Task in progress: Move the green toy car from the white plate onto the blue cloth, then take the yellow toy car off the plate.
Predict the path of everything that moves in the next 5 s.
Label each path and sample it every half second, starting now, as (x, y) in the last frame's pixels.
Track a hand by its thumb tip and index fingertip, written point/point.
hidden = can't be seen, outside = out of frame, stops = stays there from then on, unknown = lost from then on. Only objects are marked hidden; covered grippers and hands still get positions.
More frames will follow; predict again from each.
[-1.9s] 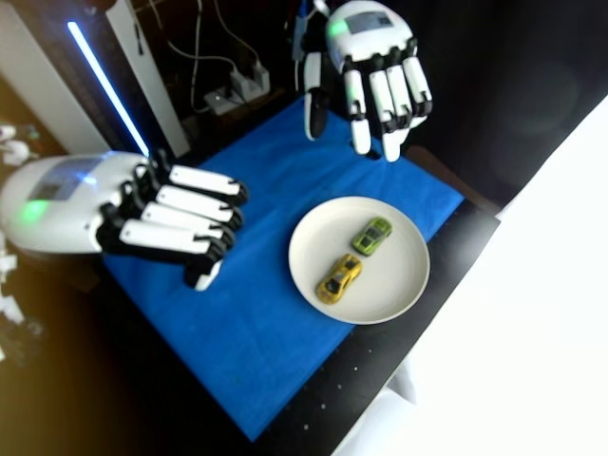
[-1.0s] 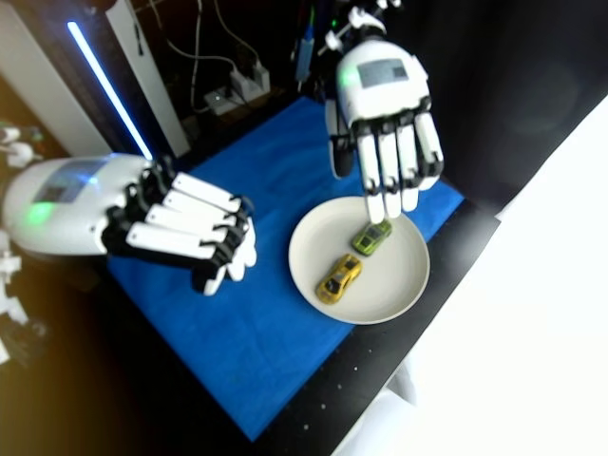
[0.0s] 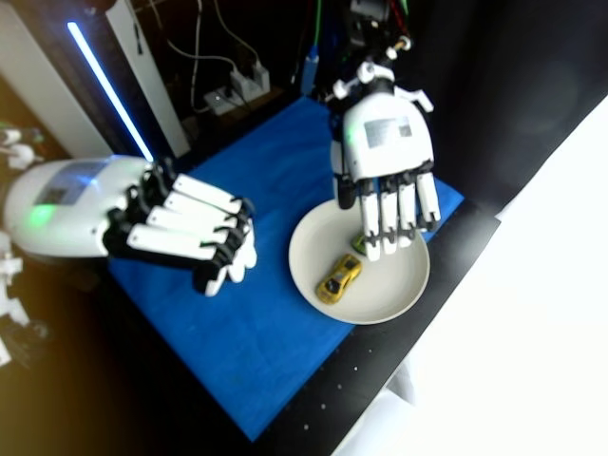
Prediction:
green toy car: (371, 236) (371, 236) (371, 236) (371, 236) (371, 237) (371, 236) (365, 231) (358, 218) (350, 189) (343, 160) (318, 142)
right robot hand: (345, 206)/(373, 257) (348, 210)/(379, 262) (349, 214)/(381, 265) (353, 218)/(381, 265) (360, 221)/(380, 263) (368, 224)/(380, 262) (364, 222)/(380, 251) (358, 210)/(371, 238) (350, 179)/(361, 202) (341, 147)/(350, 167) (317, 130)/(324, 148)

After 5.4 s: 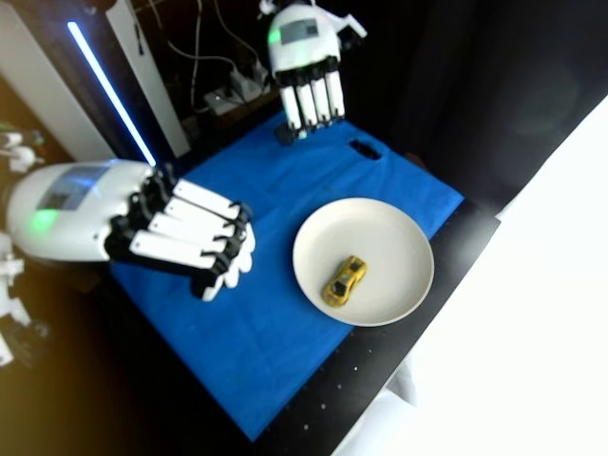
left robot hand: (190, 226)/(250, 242) (191, 228)/(252, 244) (191, 228)/(251, 245) (205, 239)/(261, 256) (256, 256)/(311, 267) (309, 263)/(350, 276) (334, 260)/(366, 277) (340, 265)/(370, 283) (345, 268)/(375, 287) (352, 269)/(383, 288) (354, 263)/(385, 282)
right robot hand: (295, 120)/(301, 137) (275, 136)/(295, 167) (282, 131)/(320, 156) (306, 127)/(351, 145) (319, 124)/(366, 139) (324, 123)/(371, 138) (328, 124)/(372, 140) (325, 125)/(370, 140) (321, 125)/(369, 139) (318, 123)/(369, 136) (318, 122)/(368, 133)

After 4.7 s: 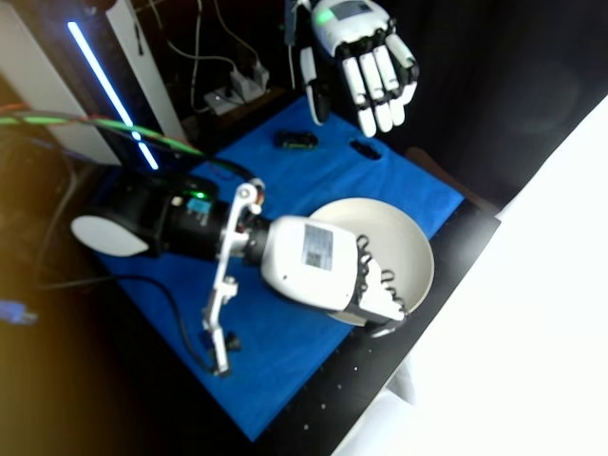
yellow toy car: hidden (344, 281) (344, 281) (345, 284) (345, 289) (338, 287) hidden (276, 249) (246, 234) (208, 216) hidden
left robot hand: (352, 270)/(384, 290) (354, 258)/(387, 276) (350, 264)/(379, 279) (348, 267)/(371, 283) (343, 272)/(366, 286) (336, 270)/(360, 283) (318, 254)/(344, 267) (273, 232)/(300, 239) (234, 215)/(260, 220) (198, 200)/(222, 204) (196, 199)/(221, 206)

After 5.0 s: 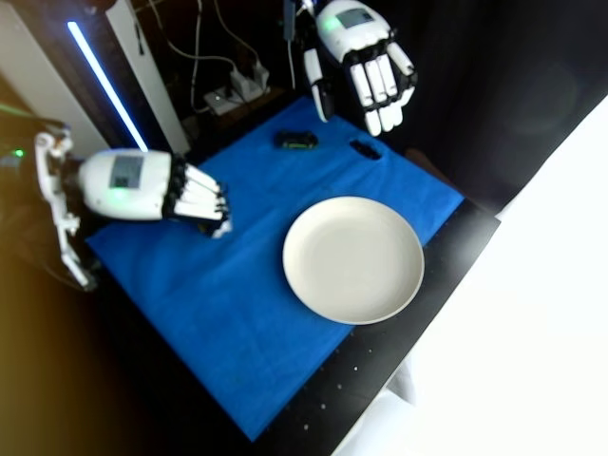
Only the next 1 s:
left robot hand: (196, 199)/(221, 206) (194, 188)/(255, 195) (184, 194)/(234, 204)

